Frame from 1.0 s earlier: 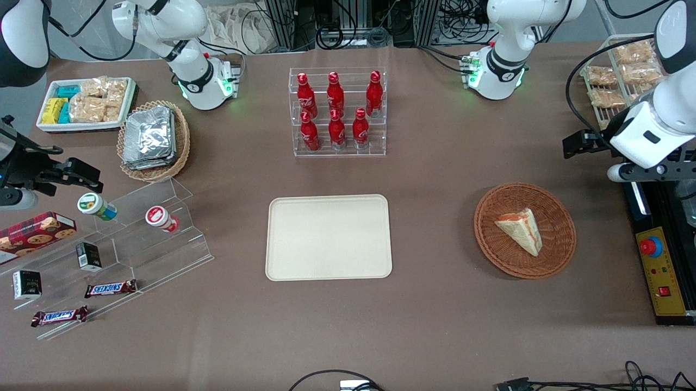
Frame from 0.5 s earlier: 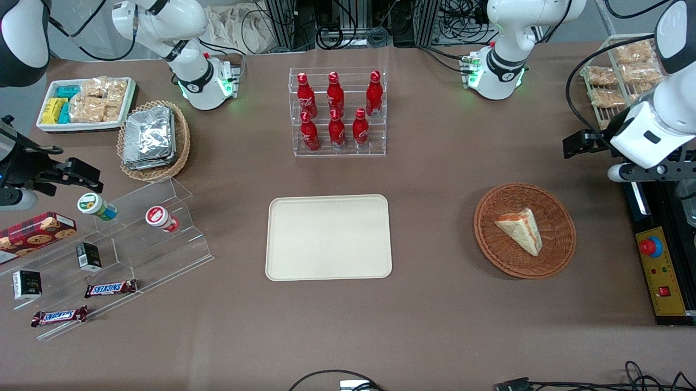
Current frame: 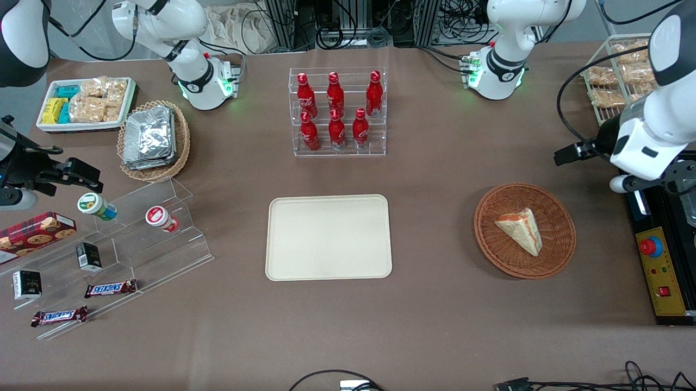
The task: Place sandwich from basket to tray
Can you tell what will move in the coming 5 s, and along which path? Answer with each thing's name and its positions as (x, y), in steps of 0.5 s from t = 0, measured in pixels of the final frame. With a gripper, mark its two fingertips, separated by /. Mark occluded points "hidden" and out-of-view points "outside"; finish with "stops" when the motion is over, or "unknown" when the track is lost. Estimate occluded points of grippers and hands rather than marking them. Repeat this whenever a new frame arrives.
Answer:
wrapped triangular sandwich: (522, 229) (522, 229) (522, 229) (522, 229) (522, 229) (522, 229) (543, 221) (473, 219) (411, 224) (385, 229) (378, 231)
gripper: (559, 161)/(597, 150) (568, 196)/(598, 177) (543, 223)/(569, 204) (526, 234)/(548, 215) (516, 234)/(536, 215) (515, 230)/(524, 222) (536, 218)/(543, 216) (471, 214)/(477, 214) (395, 221)/(400, 221) (376, 223)/(381, 224) (376, 226)/(389, 227)

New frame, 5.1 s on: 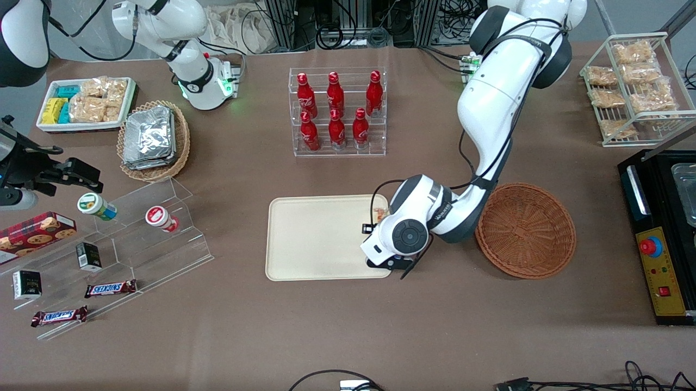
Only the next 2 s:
gripper: (373, 229)/(392, 230) (421, 229)/(455, 227) (535, 184)/(577, 184) (585, 151)/(627, 151) (569, 148)/(612, 148)

